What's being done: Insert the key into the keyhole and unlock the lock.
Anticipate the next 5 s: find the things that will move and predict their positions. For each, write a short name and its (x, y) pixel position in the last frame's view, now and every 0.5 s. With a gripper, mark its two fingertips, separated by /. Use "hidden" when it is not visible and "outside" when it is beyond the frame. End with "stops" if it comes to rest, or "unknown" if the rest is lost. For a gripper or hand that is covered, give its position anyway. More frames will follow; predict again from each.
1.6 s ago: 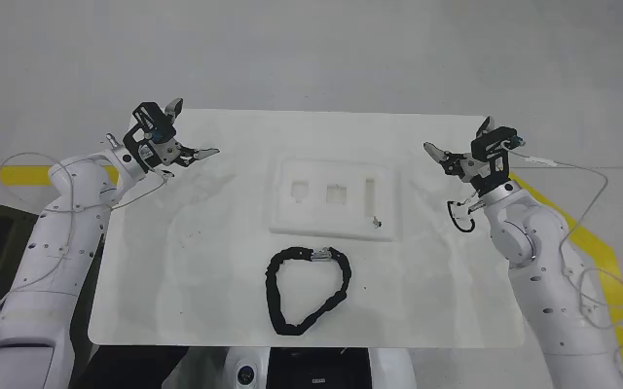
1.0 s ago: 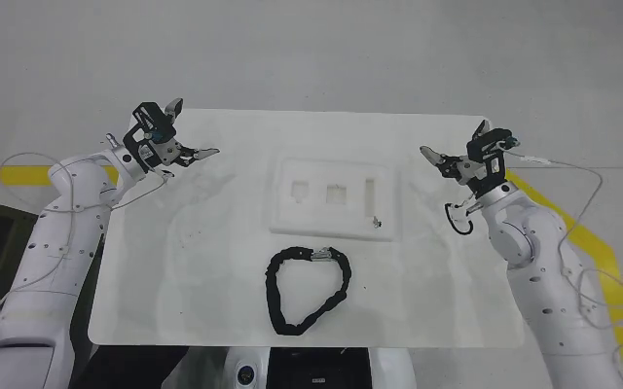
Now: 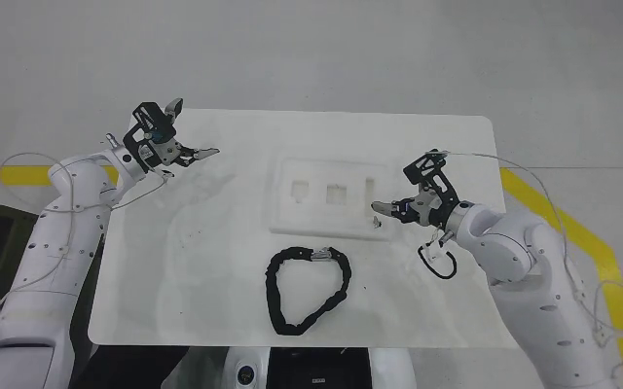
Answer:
robot's right gripper: (370, 209)/(413, 178) (361, 219)/(402, 187) (360, 219)/(402, 185) (348, 247)/(390, 211) (344, 241)/(383, 210) (358, 230)/(380, 216) (367, 226)/(379, 219) (374, 222)/(375, 221) (380, 216)/(381, 215) (372, 214)/(372, 214) (376, 226)/(376, 226)

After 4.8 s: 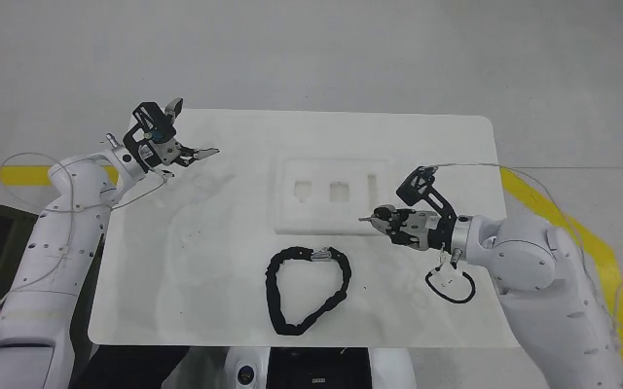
small key: (371, 220) (381, 222) (392, 224) (400, 226) stops
robot's left gripper: (180, 99)/(218, 153) (180, 99)/(218, 153) (180, 99)/(218, 152) (231, 125)/(253, 188) (282, 175)/(284, 241) (300, 199)/(293, 263) (300, 198)/(293, 263) (322, 235)/(305, 299) (320, 240)/(302, 301) (316, 239)/(301, 291) (317, 240)/(306, 281)
robot's right gripper: (369, 221)/(369, 221) (392, 230)/(392, 229) (402, 228)/(402, 227) stops

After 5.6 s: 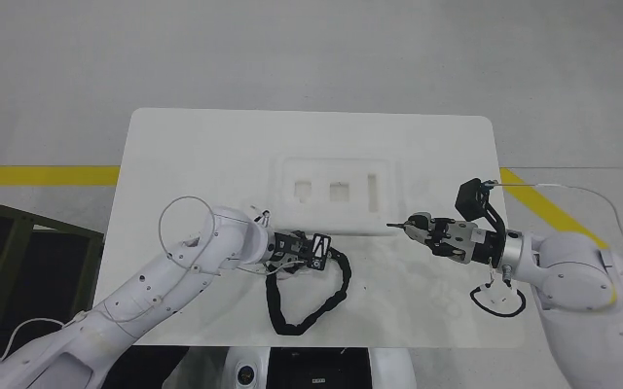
black chain lock: (308, 289) (308, 286) (307, 288) (308, 289) (309, 289) (310, 283) (312, 274) (314, 270) (317, 270) stops
small key: (400, 226) (400, 226) (400, 226) (398, 226) (396, 226) (389, 231) (373, 237) (361, 245) (352, 251) (346, 255) (344, 258)
robot's left gripper: (318, 242)/(312, 268) (317, 248)/(317, 250) (316, 252)/(316, 254) (320, 257)/(320, 259) (318, 248)/(318, 250) (316, 244)/(316, 247) (316, 234)/(316, 236) (317, 229)/(317, 231) (325, 239)/(324, 242) (333, 246)/(333, 248) (336, 250)/(336, 252)
robot's right gripper: (402, 228)/(402, 227) (402, 228)/(402, 227) (402, 228)/(402, 227) (402, 228)/(402, 227) (400, 228)/(400, 227) (395, 231)/(395, 231) (374, 244)/(374, 243) (369, 243)/(369, 242) (353, 256)/(353, 255) (346, 260)/(346, 259) (343, 262)/(343, 261)

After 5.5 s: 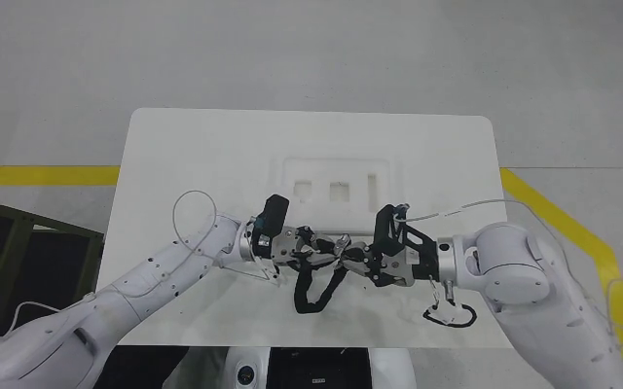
black chain lock: (321, 273) (320, 277) (317, 273) (311, 272) (303, 272) stops
small key: (342, 262) (364, 243) (366, 240) (366, 244) (367, 248) (367, 251) (366, 251) (370, 249) (382, 243) (391, 244) (391, 246)
robot's left gripper: (338, 250)/(338, 252) (330, 249)/(330, 251) (322, 239)/(322, 241) (317, 240)/(317, 242) (296, 246)/(296, 248) (283, 238)/(283, 240) (282, 218)/(276, 270) (289, 225)/(269, 274) (293, 227)/(271, 264) (300, 231)/(275, 263) (295, 233)/(276, 256)
robot's right gripper: (341, 263)/(341, 263) (362, 242)/(362, 241) (364, 240)/(365, 239) (357, 250)/(357, 249) (364, 250)/(365, 249) (364, 251)/(364, 250) (363, 252)/(363, 251) (363, 253)/(363, 253) (375, 245)/(376, 244) (392, 244)/(392, 243) (390, 246)/(390, 245)

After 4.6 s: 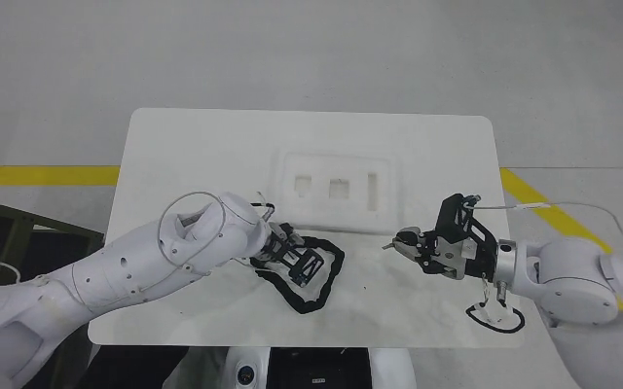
small key: (392, 244) (390, 246) (388, 246) (386, 247) (375, 247) (350, 246) (334, 243) (324, 238) (313, 232) stops
robot's left gripper: (300, 232)/(276, 262) (294, 234)/(277, 255) (292, 241)/(290, 244) (305, 241)/(305, 244) (302, 236)/(302, 240) (300, 234)/(301, 237) (306, 232)/(307, 235) stops
robot's right gripper: (391, 244)/(392, 244) (389, 246)/(390, 245) (388, 246)/(389, 246) (387, 247)/(387, 246) (377, 248)/(377, 247) (351, 248)/(352, 247) (324, 241)/(325, 240) (309, 235)/(310, 234) (311, 234)/(312, 233) (311, 236)/(311, 235) (312, 231)/(313, 230)

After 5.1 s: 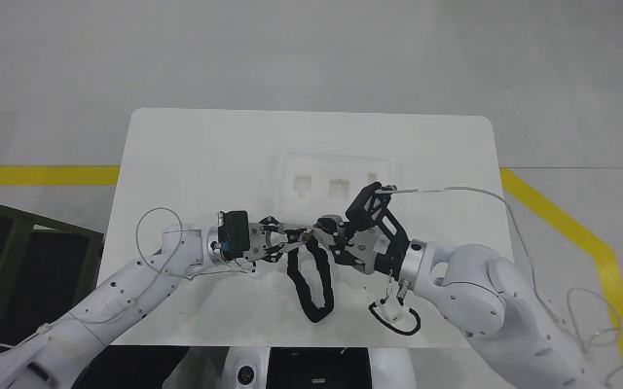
robot's right gripper: (312, 231)/(312, 230) (310, 233)/(310, 232) (313, 237)/(313, 236) (312, 241)/(313, 240) (309, 241)/(309, 240) (308, 242)/(309, 241) (298, 249)/(312, 229) (317, 244)/(332, 222) (320, 244)/(325, 235) (328, 252)/(336, 238) (326, 250)/(329, 244)

